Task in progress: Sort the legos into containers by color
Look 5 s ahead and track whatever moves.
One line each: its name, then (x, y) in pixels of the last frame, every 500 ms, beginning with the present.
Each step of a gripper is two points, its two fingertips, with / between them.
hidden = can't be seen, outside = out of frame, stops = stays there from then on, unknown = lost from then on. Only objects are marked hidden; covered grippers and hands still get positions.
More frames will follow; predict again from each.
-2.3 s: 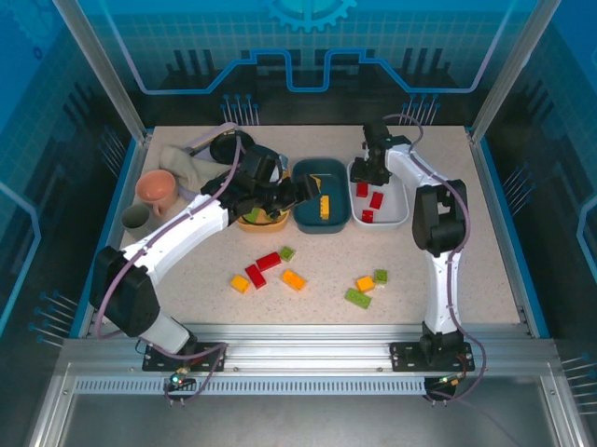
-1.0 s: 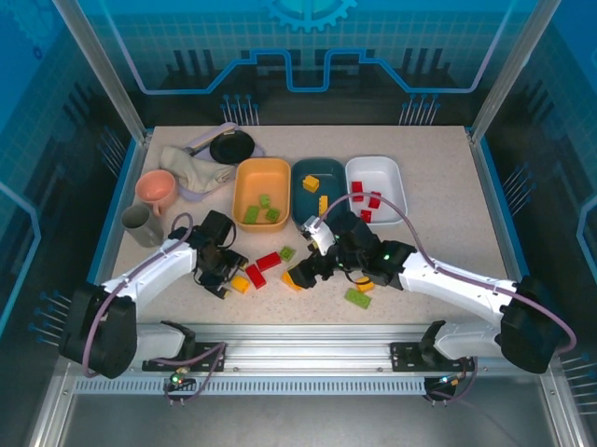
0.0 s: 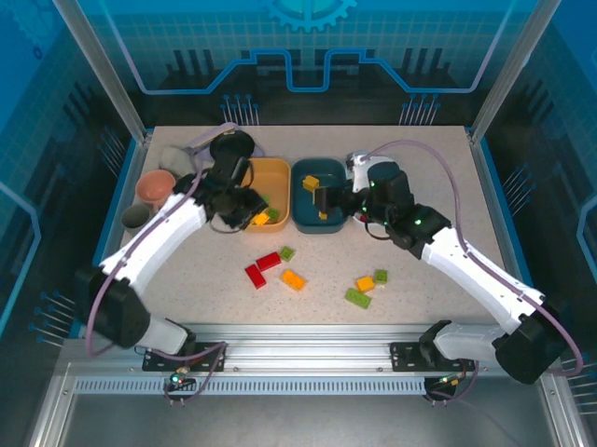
small yellow lego brick: (260, 218) (282, 212) (308, 205) stops
robot's left gripper: (254, 219)/(262, 212) (305, 193)/(314, 190) (304, 204)/(313, 202) (301, 198)/(320, 193) (260, 208)/(281, 198) (219, 250)/(239, 236) (214, 256)/(234, 241) (214, 259)/(235, 244) (223, 243)/(243, 226) (227, 228)/(245, 210) (229, 225)/(247, 208)
robot's right gripper: (318, 191)/(346, 184) (338, 180)/(366, 183) (341, 180)/(367, 185) (341, 215)/(367, 215) (297, 277)/(319, 260) (284, 268)/(302, 250) (285, 262)/(295, 250) (287, 256)/(294, 250) (268, 203)/(276, 199) (257, 186)/(265, 183) (251, 186)/(266, 182)

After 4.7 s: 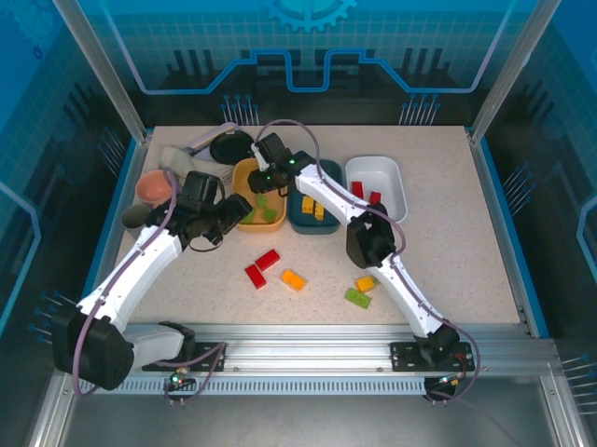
long yellow lego brick: (293, 279) (293, 279) (293, 279) (293, 279) (293, 279) (294, 280) (303, 253) (321, 197) (324, 185) stops
robot's left gripper: (228, 228)/(247, 211) (227, 228)/(246, 211) (235, 239)/(257, 226) (269, 263)/(292, 256) (273, 290)/(295, 273) (287, 288)/(300, 273) (297, 269)/(303, 263) (319, 189)/(327, 184) (321, 189)/(333, 182) (303, 177)/(322, 167) (208, 246)/(229, 228)
robot's right gripper: (254, 186)/(262, 183) (252, 179)/(267, 175) (303, 195)/(319, 187) (345, 249)/(363, 244) (323, 274)/(349, 260) (324, 277)/(348, 262) (337, 249)/(362, 240) (339, 187)/(364, 190) (338, 179)/(362, 185) (308, 220)/(332, 209) (263, 285)/(280, 264)

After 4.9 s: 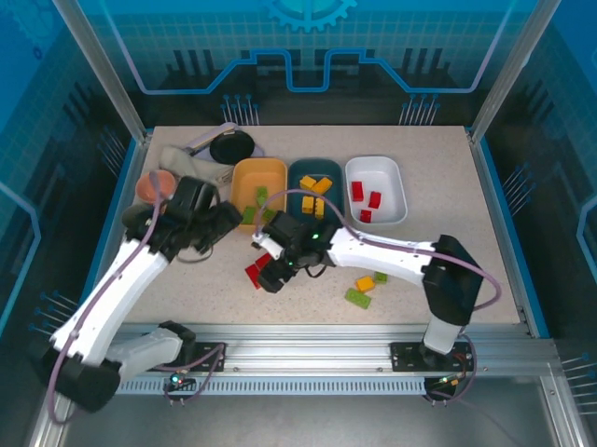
long red lego brick: (255, 276) (255, 276) hidden hidden hidden (373, 177) (371, 185) hidden hidden (371, 185) (371, 185)
robot's left gripper: (215, 235)/(235, 218) (178, 287)/(200, 267) (176, 294)/(198, 274) (197, 278)/(219, 260) (268, 218)/(290, 205) (320, 188)/(342, 178) (329, 208)/(352, 200) (324, 267)/(347, 261) (324, 299)/(344, 282) (337, 307)/(352, 288) (348, 309)/(360, 292)
robot's right gripper: (266, 281)/(283, 260) (252, 290)/(272, 276) (255, 281)/(265, 274) (258, 267)/(266, 262) (353, 185)/(363, 185) (369, 176)/(377, 177) (363, 184)/(381, 186) (360, 179)/(383, 179) (362, 233)/(386, 230) (373, 235)/(396, 232) (374, 240)/(398, 237)

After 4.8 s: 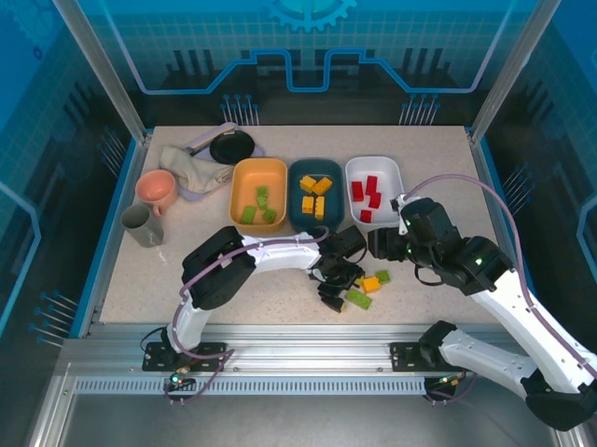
long green lego brick: (357, 298) (359, 299) (353, 289) (300, 233) (269, 185) (266, 178) (269, 180) stops
robot's left gripper: (343, 308)/(357, 288) (350, 308)/(359, 295) (354, 301)/(360, 292) (309, 246)/(315, 237) (259, 189)/(264, 181) (263, 178)/(269, 169) (260, 182)/(272, 166) (212, 212)/(230, 188) (187, 268)/(206, 241) (186, 271)/(206, 246) (204, 254)/(224, 231)
robot's right gripper: (374, 237)/(397, 234) (375, 241)/(399, 237) (378, 242)/(401, 239) (349, 226)/(368, 222) (307, 198)/(324, 197) (287, 180)/(304, 181) (287, 188)/(306, 185) (254, 260)/(279, 239) (255, 267)/(281, 248) (258, 264)/(276, 252) (277, 235)/(297, 227)

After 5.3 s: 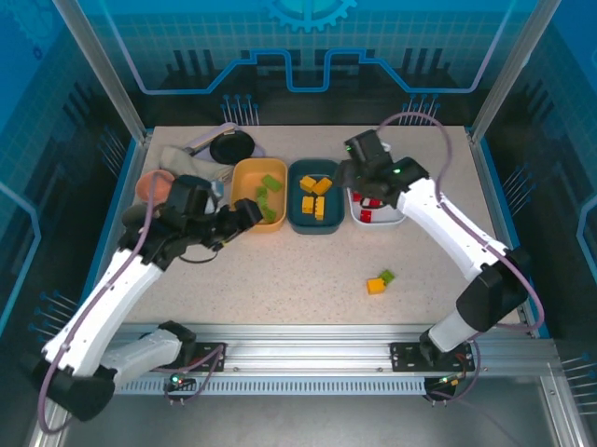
small yellow lego brick: (376, 286) (376, 286) (376, 286) (376, 286) (376, 286) (376, 286) (376, 286) (376, 286) (376, 286) hidden (325, 219)
robot's left gripper: (237, 232)/(260, 216) (293, 206)/(317, 197) (298, 203)/(322, 196) (298, 206)/(321, 198) (289, 216)/(312, 211) (270, 245)/(294, 241) (267, 256)/(291, 251) (268, 257)/(291, 251) (267, 256)/(290, 250) (259, 224)/(283, 215) (260, 219)/(284, 209)
robot's right gripper: (343, 177)/(365, 184) (381, 184)/(388, 202) (387, 194)/(390, 212) (383, 183)/(387, 207) (362, 176)/(381, 196) (373, 263)/(404, 271) (364, 286)/(391, 290) (366, 290)/(385, 292) (360, 285)/(373, 284) (312, 223)/(326, 221) (318, 221)/(331, 220)

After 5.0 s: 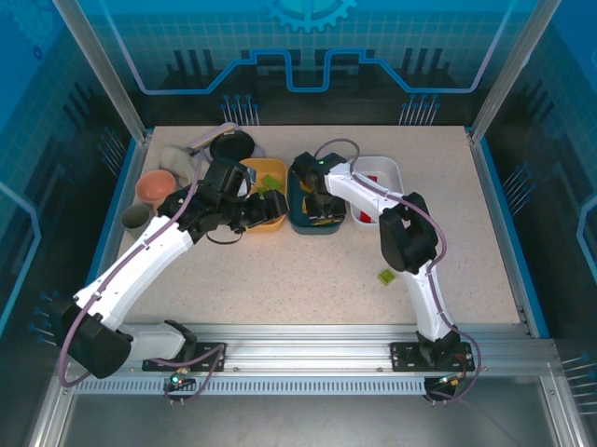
small green lego brick: (386, 277) (386, 277) (386, 277) (386, 277) hidden hidden hidden hidden hidden (255, 184) (256, 185)
robot's left gripper: (260, 219)/(284, 209) (261, 219)/(285, 208) (275, 223)/(299, 214) (349, 253)/(373, 258) (374, 271)/(397, 284) (373, 272)/(392, 283) (376, 273)/(386, 278) (296, 216)/(308, 215) (247, 186)/(258, 181) (248, 186)/(259, 181) (244, 181)/(264, 172)
robot's right gripper: (320, 222)/(333, 221) (317, 214)/(332, 212) (337, 204)/(354, 203) (389, 229)/(419, 235) (398, 218)/(425, 219) (400, 216)/(426, 218) (400, 217)/(425, 220) (361, 194)/(388, 201) (304, 184)/(328, 190) (304, 164)/(325, 174) (307, 171)/(330, 179)

